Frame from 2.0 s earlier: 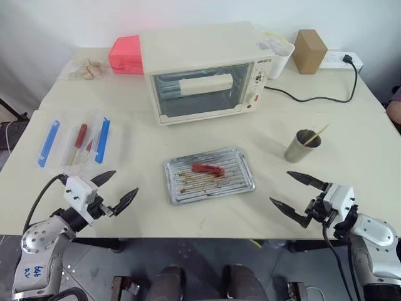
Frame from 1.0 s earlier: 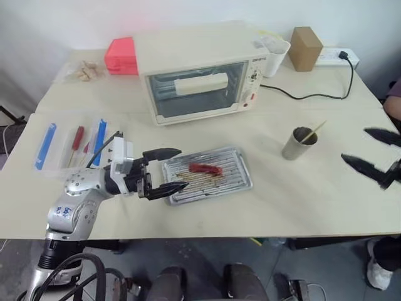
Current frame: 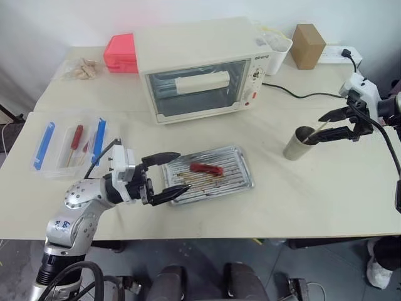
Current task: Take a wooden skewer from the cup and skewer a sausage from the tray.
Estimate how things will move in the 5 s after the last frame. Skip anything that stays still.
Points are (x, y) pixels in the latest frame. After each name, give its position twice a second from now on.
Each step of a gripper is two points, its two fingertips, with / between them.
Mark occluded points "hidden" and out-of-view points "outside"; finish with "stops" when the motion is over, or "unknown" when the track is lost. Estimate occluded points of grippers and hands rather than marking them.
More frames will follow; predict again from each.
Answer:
wooden skewer: (310, 137) (308, 135) (308, 122) (274, 138) (233, 170) (205, 168) (200, 172) (200, 174) (200, 174) (186, 176) (169, 179)
left gripper: (181, 154)/(192, 186) (180, 154)/(191, 185) (179, 151)/(191, 182) (155, 161)/(168, 189) (141, 168)/(155, 193) (174, 161)/(187, 190) (189, 157)/(200, 188) (195, 171)/(198, 180) (195, 171)/(199, 180) (179, 176)/(182, 183) (157, 183)/(160, 187)
right gripper: (318, 120)/(308, 138) (314, 125)/(313, 127) (319, 108)/(318, 110) (290, 125)/(289, 128) (253, 154)/(254, 158) (228, 153)/(228, 157) (220, 158)/(221, 162) (219, 161)/(220, 165) (221, 159)/(221, 164) (239, 155)/(240, 170) (262, 150)/(264, 179)

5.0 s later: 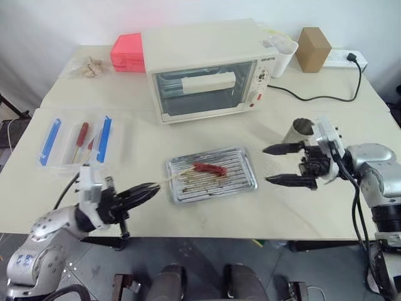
wooden skewer: (169, 179) (124, 178) (138, 171) (140, 172) (165, 182) (190, 189) (192, 186) (194, 186) (195, 185) stops
red sausage: (210, 168) (210, 168) (209, 169) (205, 169) (223, 171) (234, 173) (232, 178) stops
left gripper: (157, 183)/(160, 187) (118, 183)/(122, 186) (130, 177)/(133, 179) (133, 179)/(137, 181) (153, 186)/(156, 190) (172, 191)/(175, 196) (177, 187)/(179, 193) (178, 187)/(180, 193) (180, 187)/(182, 192) stops
right gripper: (262, 150)/(264, 179) (268, 152)/(264, 179) (213, 152)/(209, 177) (209, 161)/(207, 177) (228, 166)/(228, 176) (241, 169)/(242, 176) (241, 174)/(243, 181) (241, 175)/(243, 182) (241, 174)/(243, 181) (241, 175)/(243, 182) (241, 176)/(243, 184)

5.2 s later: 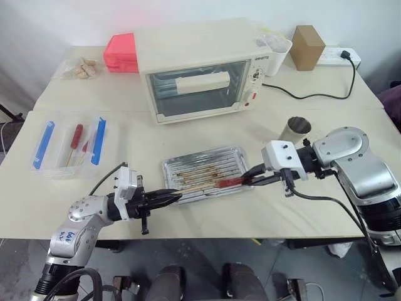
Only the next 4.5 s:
wooden skewer: (197, 188) (197, 189) (198, 189) (198, 189) (201, 187) (209, 184) (204, 182) (140, 160) (92, 145) (77, 144)
red sausage: (233, 182) (234, 180) (235, 180) (233, 181) (228, 182) (228, 182) (222, 179) (154, 150) (103, 132) (87, 132)
left gripper: (180, 190)/(182, 195) (181, 191)/(183, 196) (181, 191)/(184, 196) (181, 191)/(184, 196) (186, 188)/(189, 194) (198, 183)/(201, 188) (192, 182)/(195, 187) (130, 168)/(133, 171) (83, 152)/(88, 153) (68, 140)/(72, 140)
right gripper: (241, 177)/(243, 184) (242, 176)/(244, 183) (242, 176)/(244, 183) (239, 177)/(242, 184) (235, 178)/(238, 186) (233, 178)/(236, 186) (238, 171)/(242, 190) (244, 150)/(244, 181) (243, 142)/(239, 178) (238, 148)/(232, 185)

